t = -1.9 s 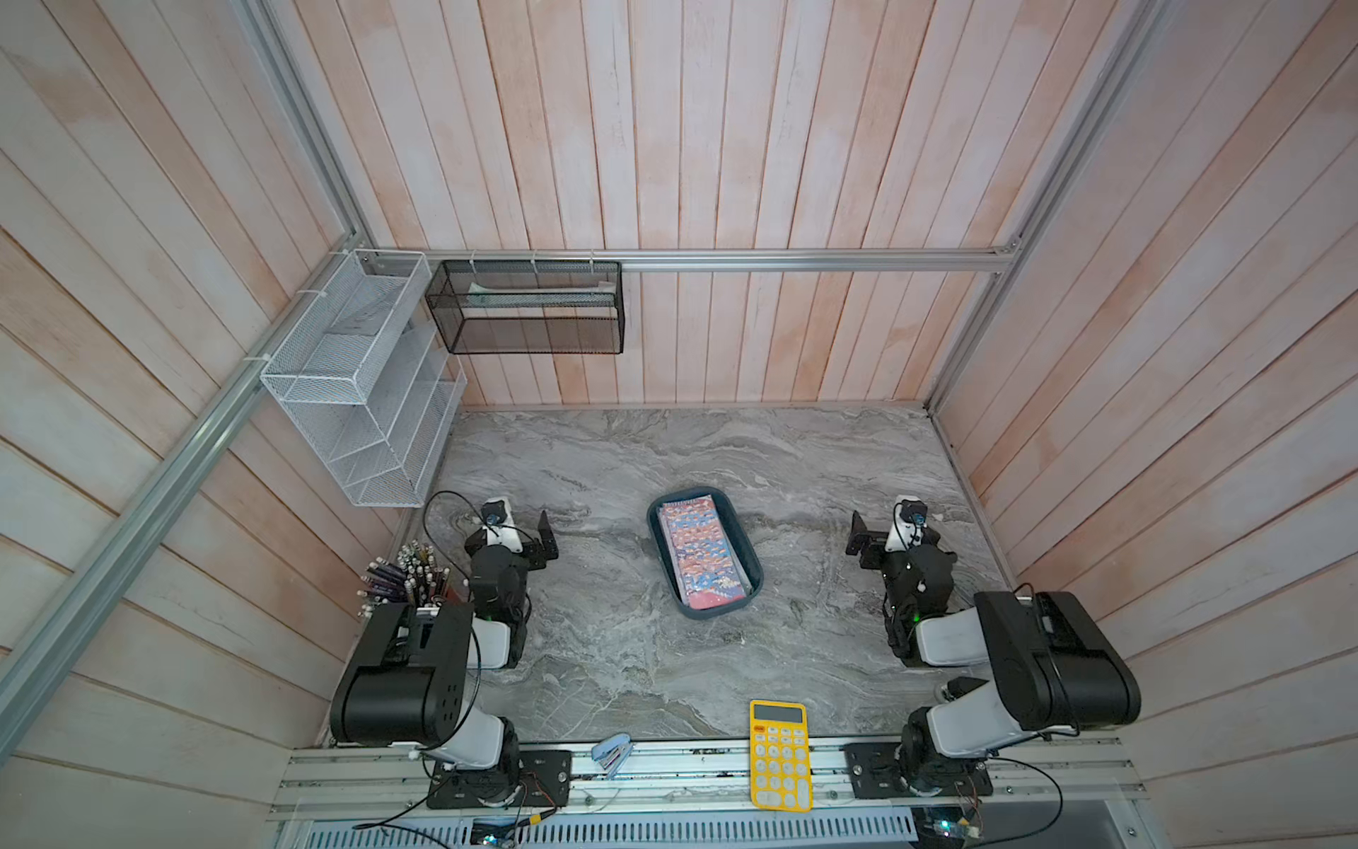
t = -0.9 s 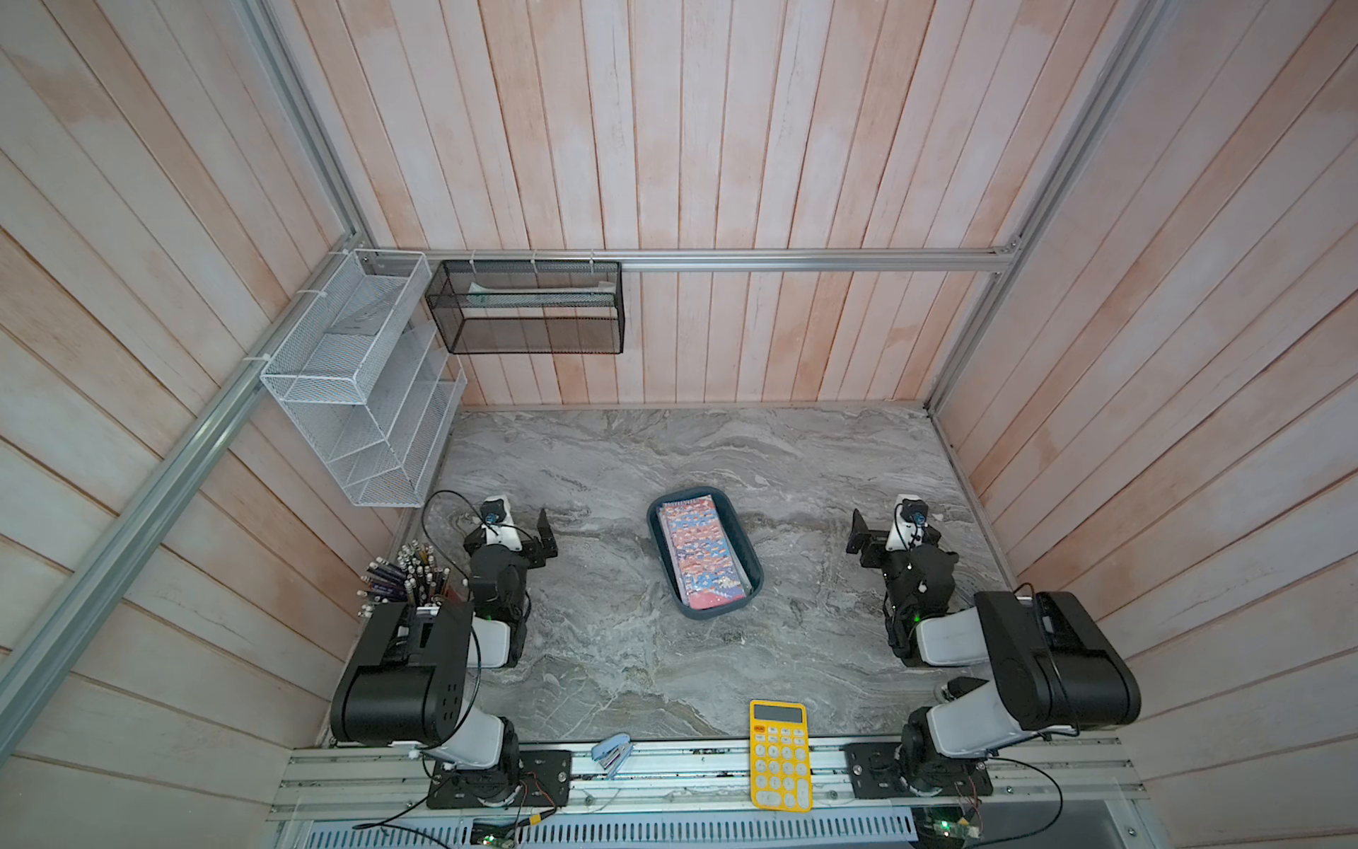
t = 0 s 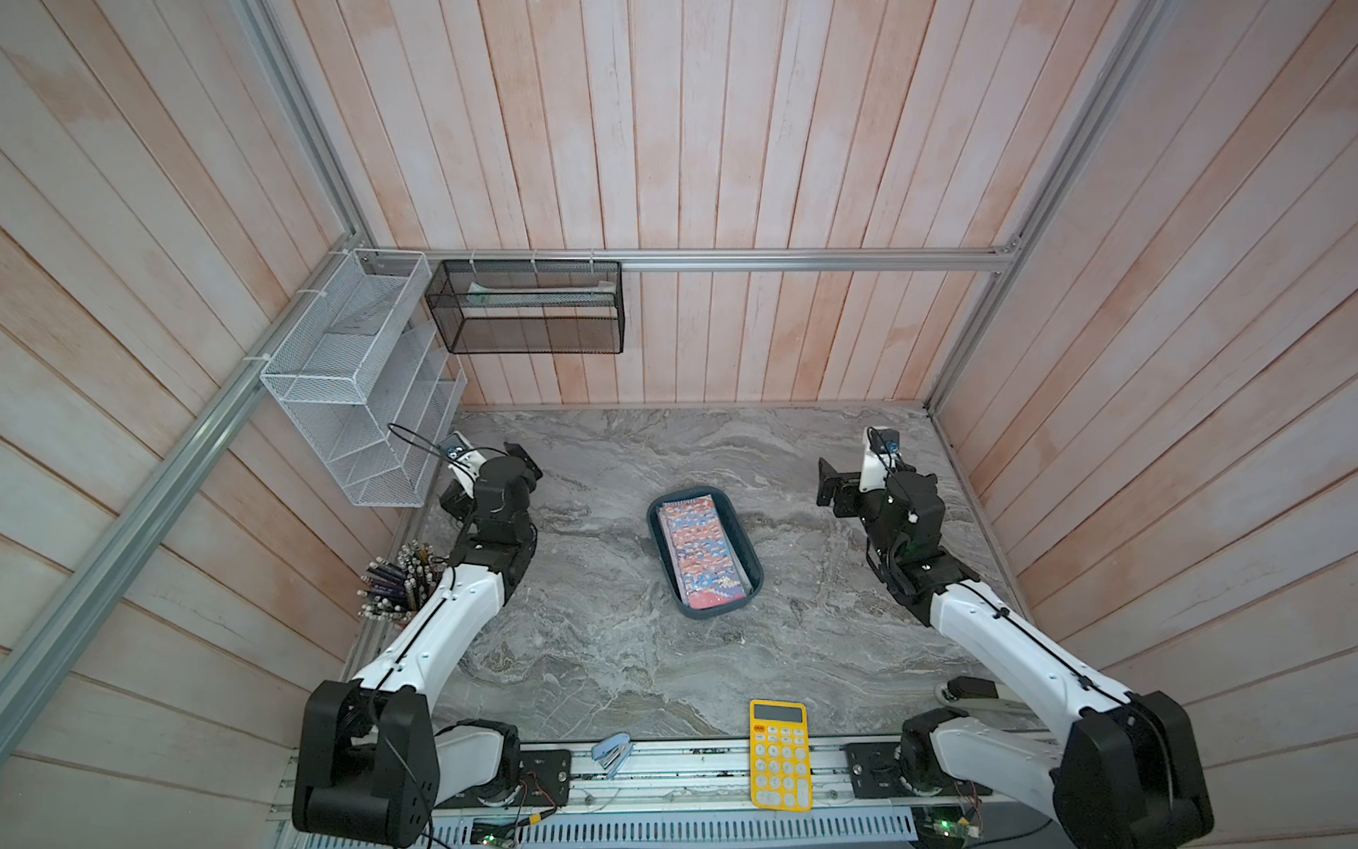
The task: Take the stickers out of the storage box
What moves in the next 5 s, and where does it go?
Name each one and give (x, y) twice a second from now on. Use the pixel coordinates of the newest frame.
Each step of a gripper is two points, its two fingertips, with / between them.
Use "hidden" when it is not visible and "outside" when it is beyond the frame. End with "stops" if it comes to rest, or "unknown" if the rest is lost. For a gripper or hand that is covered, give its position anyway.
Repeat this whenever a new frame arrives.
robot's left gripper: (458, 481)/(506, 447) (527, 465)/(569, 448) (630, 524)/(656, 521) (672, 541)/(679, 540) (677, 537)/(681, 536) (653, 552)/(670, 545) (654, 547)/(664, 543) (658, 551)/(665, 548) (654, 542)/(662, 538) (652, 530)/(661, 526) (659, 533)/(668, 529)
robot's right gripper: (823, 461)/(878, 457) (816, 469)/(843, 468) (756, 515)/(772, 512) (736, 534)/(756, 531) (752, 540)/(778, 539) (751, 531)/(777, 528) (710, 548)/(731, 541) (684, 557)/(699, 552) (690, 556)/(701, 553) stops

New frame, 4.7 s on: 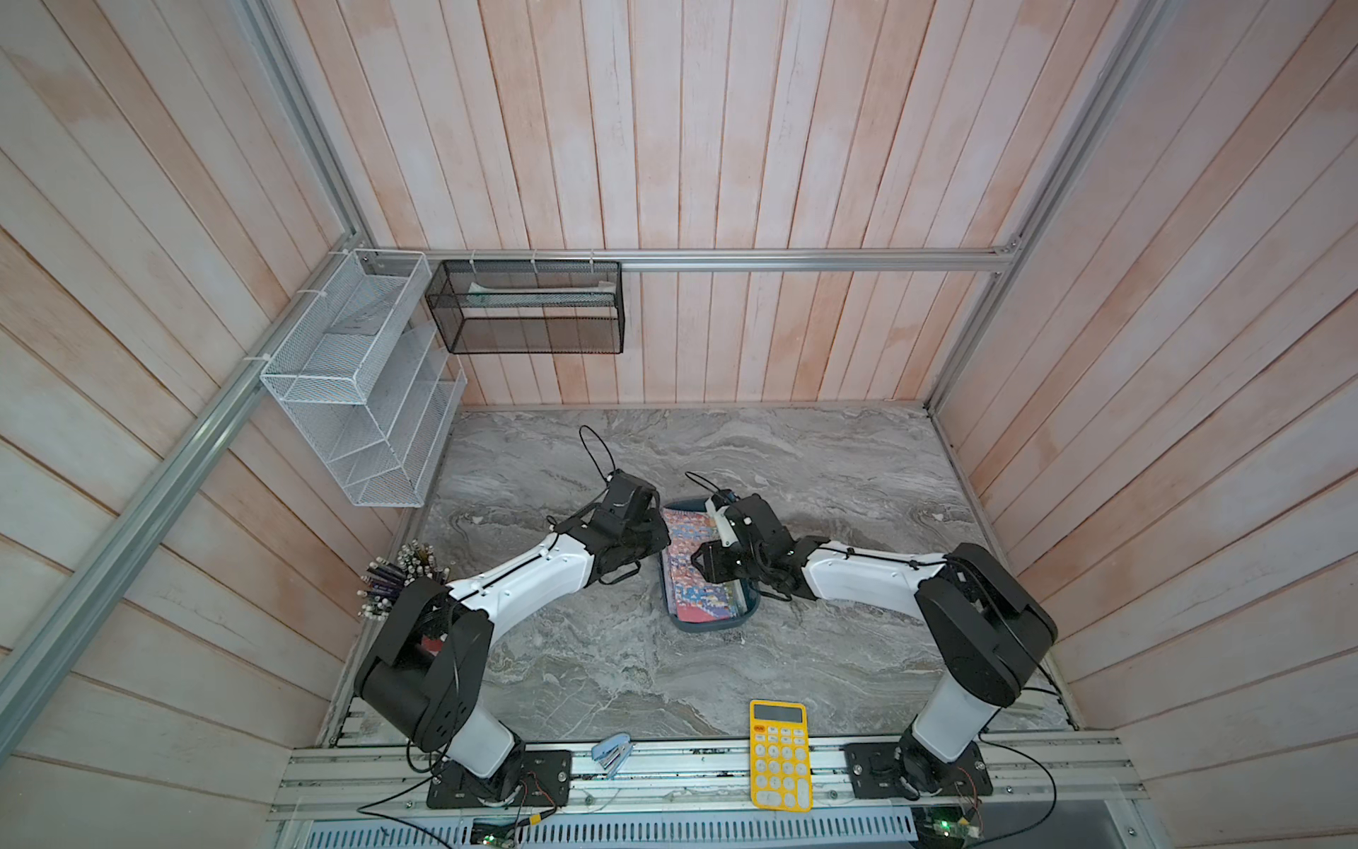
red and blue sticker sheet: (694, 565) (694, 565) (694, 563) (695, 548) (688, 504) (692, 496) (694, 500) (692, 501) (690, 490) (687, 488) (626, 471)
robot's left gripper: (655, 535)/(663, 531) (662, 536)/(672, 532) (675, 541)/(676, 540) (681, 522)/(682, 521) (677, 472)/(678, 472) (676, 467)/(677, 466) (682, 469)/(683, 468) (674, 474)/(684, 470) (661, 493)/(681, 485) (672, 491)/(673, 490) (612, 472)/(613, 471)
robot's right gripper: (692, 560)/(711, 556) (691, 559)/(710, 555) (691, 559)/(710, 555) (703, 537)/(722, 533) (731, 496)/(763, 487) (718, 499)/(742, 490) (712, 493)/(723, 488) (711, 496)/(711, 496) (709, 487)/(709, 487) (705, 486)/(711, 484) (715, 479)/(747, 469)

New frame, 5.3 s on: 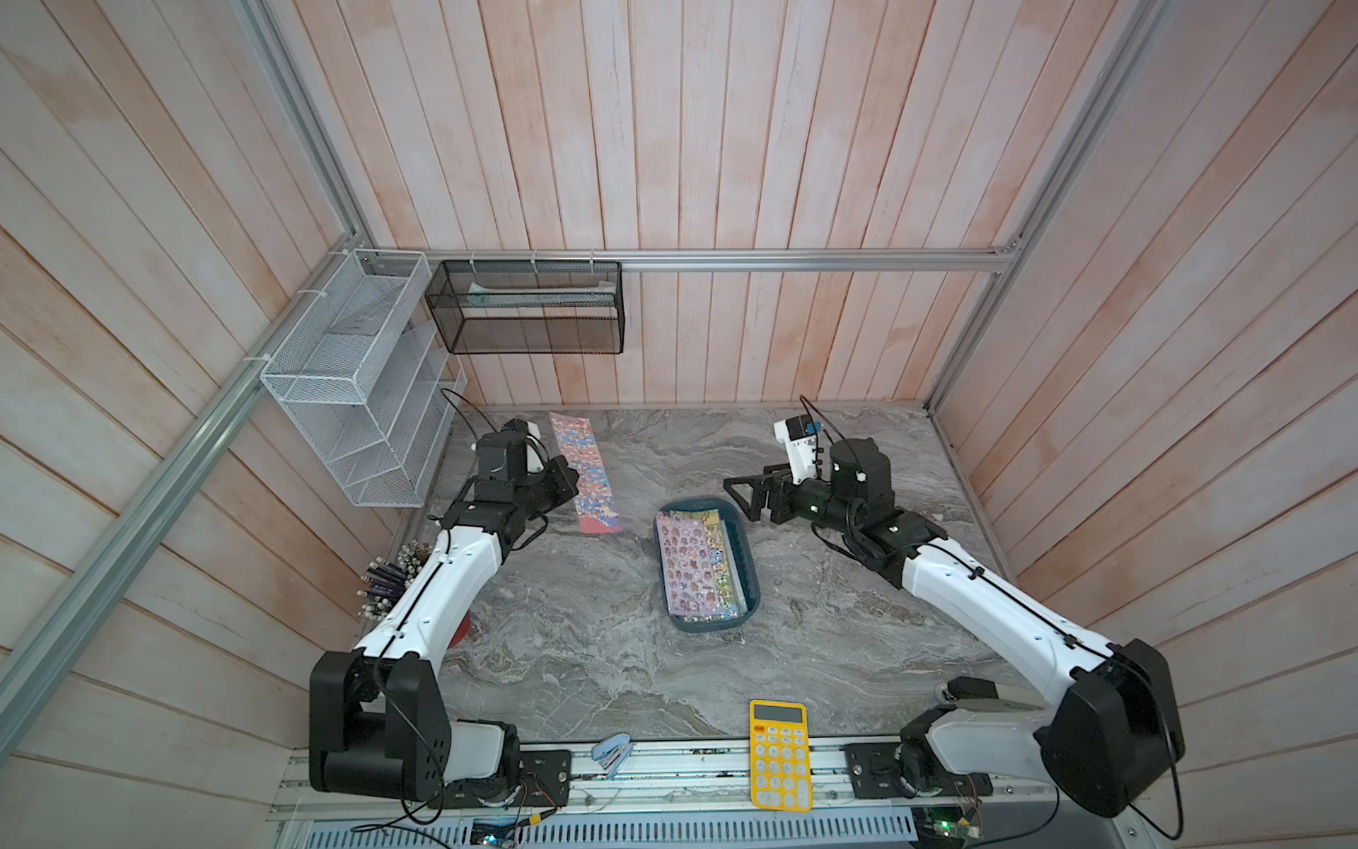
red and blue sticker sheet: (588, 473) (564, 465) (558, 463) (554, 463) (550, 467) (545, 469) (549, 471) (547, 470) (538, 468) stops
robot's left gripper: (575, 475)/(576, 474) (558, 461)/(559, 460) (551, 458)/(552, 457) (545, 453)/(546, 453) (532, 468)/(534, 467) (513, 472)/(536, 468) (552, 464)/(567, 462) (549, 483)/(562, 479) (533, 486)/(544, 482) stops

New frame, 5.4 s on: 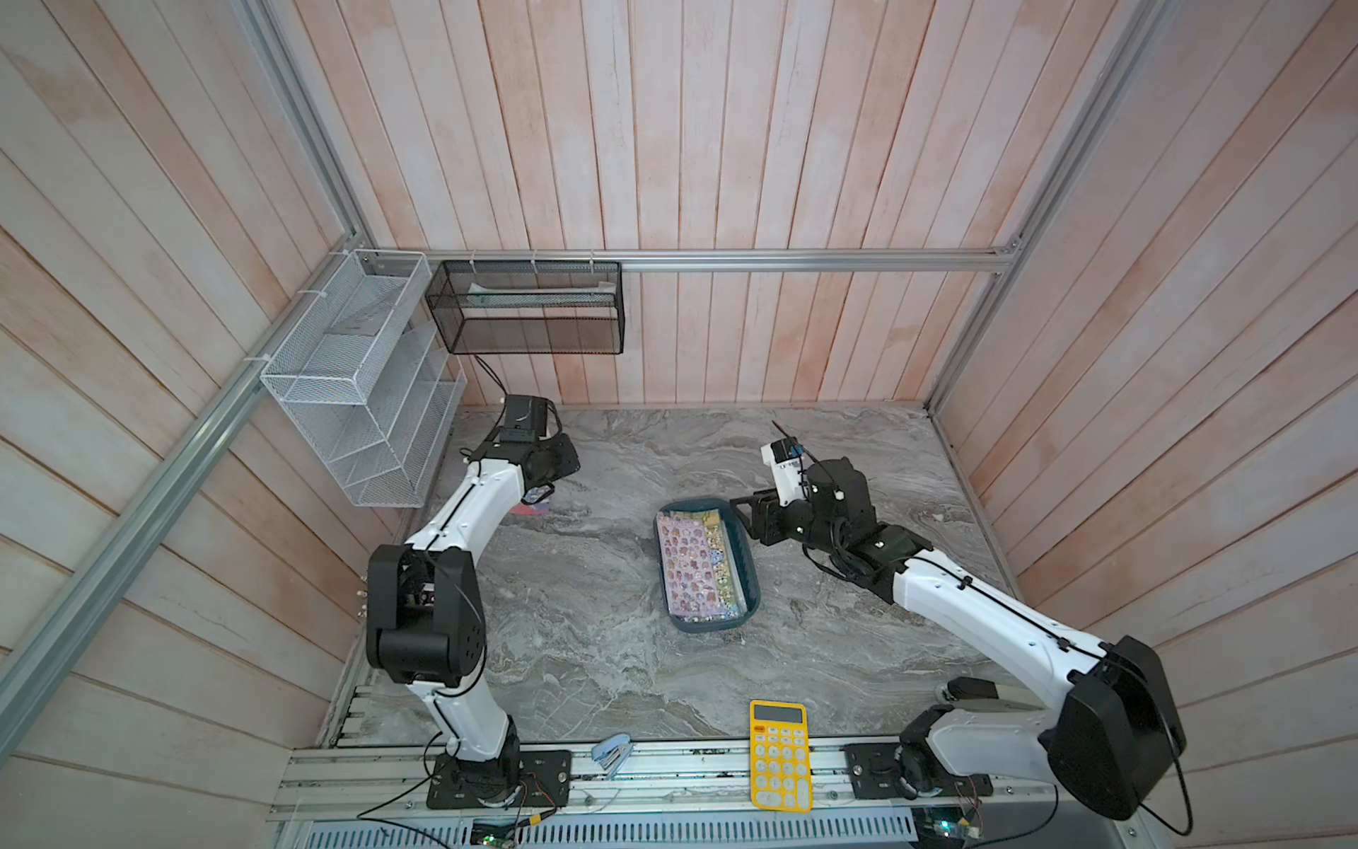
robot's left gripper: (555, 465)/(573, 457) (598, 518)/(618, 513) (618, 523)/(637, 518) (646, 543)/(663, 540) (657, 548)/(671, 546) (665, 546)/(668, 546) (668, 542)/(672, 541) (668, 547)/(671, 546) (671, 546)/(674, 545) (672, 547)/(675, 546) (667, 546)/(684, 538)
robot's right gripper: (731, 503)/(753, 496) (713, 532)/(735, 524) (702, 554)/(723, 546) (692, 558)/(714, 550) (674, 571)/(691, 565) (674, 571)/(690, 565) (699, 543)/(715, 540) (690, 560)/(701, 560) stops

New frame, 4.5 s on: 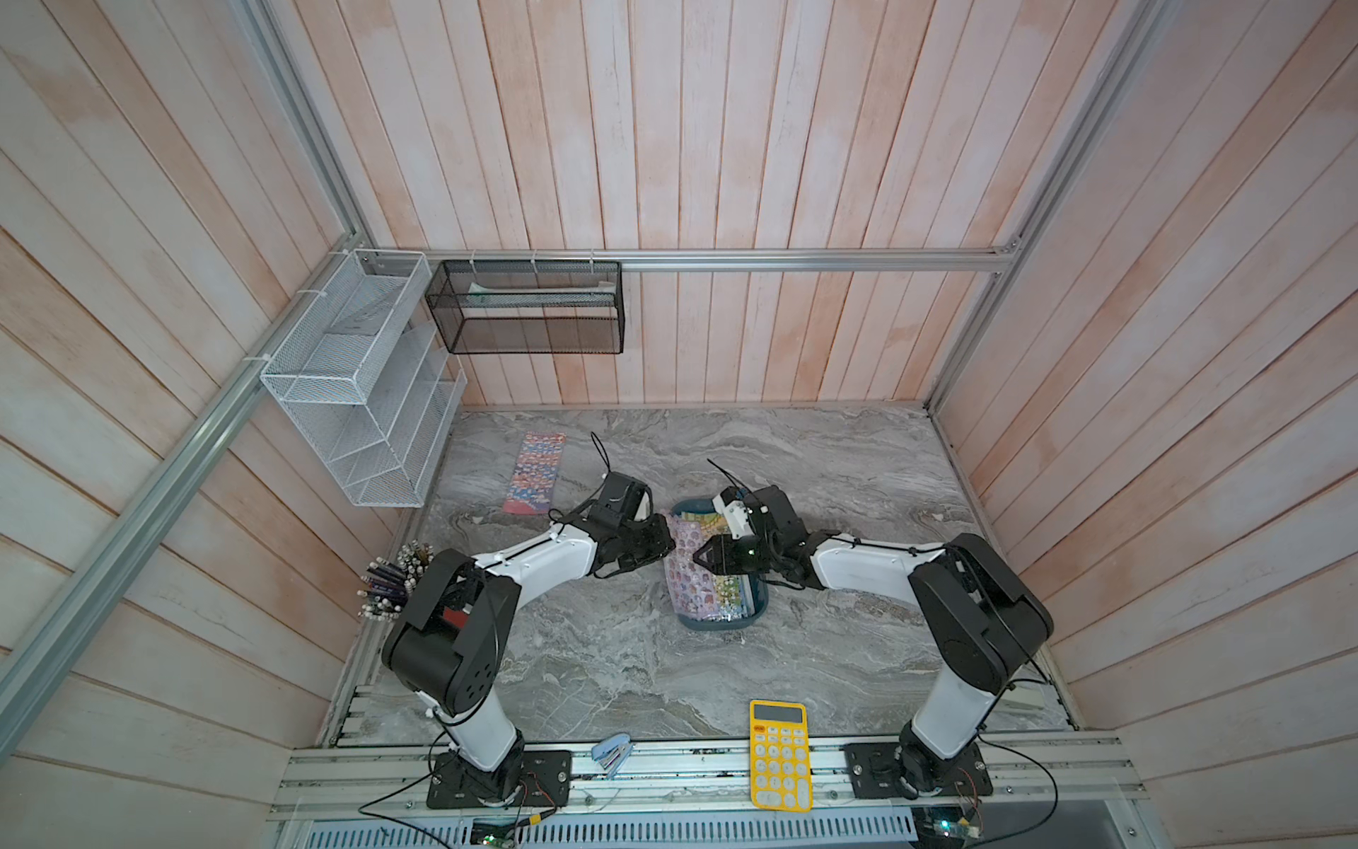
pale pink sticker sheet: (694, 567) (687, 567) (685, 567) (694, 558) (699, 524) (704, 490) (700, 465) (702, 465) (705, 457) (699, 448) (682, 440)
robot's left gripper: (672, 547)/(675, 546) (667, 546)/(684, 538) (661, 535)/(671, 531) (678, 525)/(679, 525) (695, 467)/(696, 467) (684, 445)/(685, 445) (679, 440)/(679, 440) (682, 440)/(682, 440) (674, 458)/(687, 457) (681, 483)/(682, 483) (681, 472)/(681, 472)
robot's right gripper: (693, 558)/(705, 558) (696, 562)/(696, 562) (696, 562)/(696, 562) (703, 555)/(707, 555) (731, 496)/(745, 493) (726, 486)/(744, 477) (739, 477)/(751, 468) (725, 483)/(728, 479) (727, 476)/(727, 475) (725, 467)/(725, 467) (727, 471)/(737, 465)

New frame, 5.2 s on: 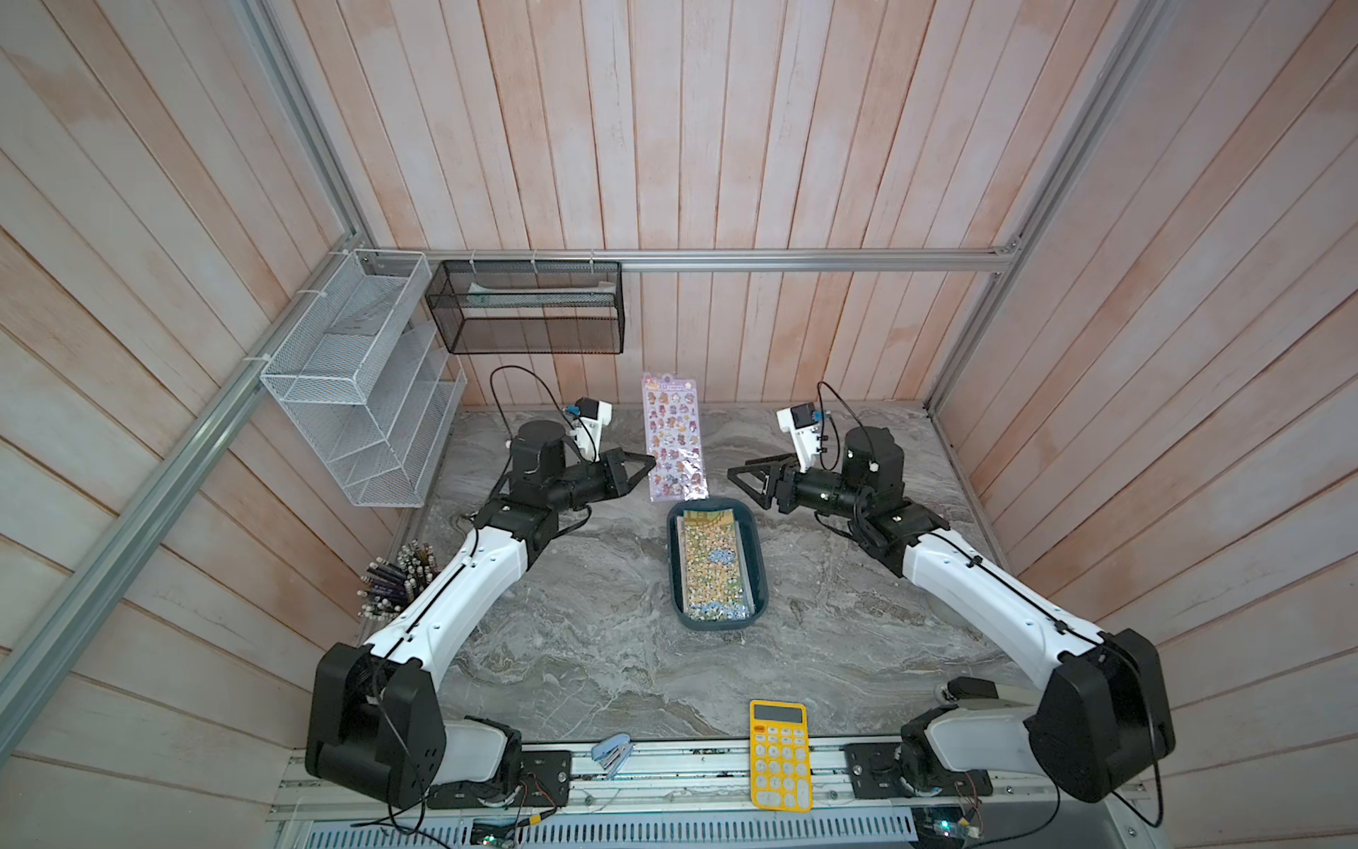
teal storage box: (717, 562) (717, 562) (717, 562) (717, 562) (717, 562) (717, 562) (717, 562) (717, 562) (717, 562) (719, 569) (740, 585)
pale pink sticker sheet: (675, 437) (620, 448) (611, 459) (601, 471) stops
yellow patterned sticker sheet: (713, 565) (713, 565) (713, 565) (713, 565) (713, 565) (713, 565) (713, 565) (713, 565) (713, 565) (708, 566) (734, 584)
robot's left gripper: (653, 461)/(654, 461) (602, 463)/(603, 463) (597, 475)/(598, 474) (584, 482)/(585, 482) (586, 483)/(587, 483) (583, 488)/(593, 486) (585, 473)/(605, 471) (629, 494)/(651, 493) (669, 534)/(685, 535) (676, 551)/(680, 550) (698, 566)/(701, 566)
robot's right gripper: (729, 472)/(745, 465) (746, 472)/(774, 464) (750, 475)/(780, 467) (751, 481)/(782, 473) (751, 483)/(782, 476) (751, 488)/(782, 481) (753, 488)/(786, 480) (728, 534)/(760, 522) (738, 557)/(742, 556) (722, 557)/(724, 556) (733, 557)/(736, 556)

